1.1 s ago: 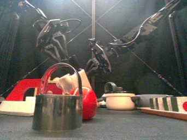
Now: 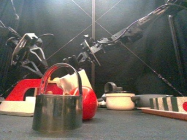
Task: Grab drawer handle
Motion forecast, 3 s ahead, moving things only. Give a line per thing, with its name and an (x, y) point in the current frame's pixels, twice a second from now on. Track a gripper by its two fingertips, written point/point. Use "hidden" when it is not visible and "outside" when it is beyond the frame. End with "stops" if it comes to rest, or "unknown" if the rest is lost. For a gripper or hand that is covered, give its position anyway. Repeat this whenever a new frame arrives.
left gripper: (48, 70)/(43, 79) (51, 79)/(44, 85) (55, 85)/(47, 89) (56, 90)/(47, 92) (57, 93)/(48, 94) (56, 93)/(50, 94) (54, 94)/(51, 95)
right gripper: (72, 70)/(71, 67) (67, 78)/(66, 75) (66, 83)/(64, 79) stops

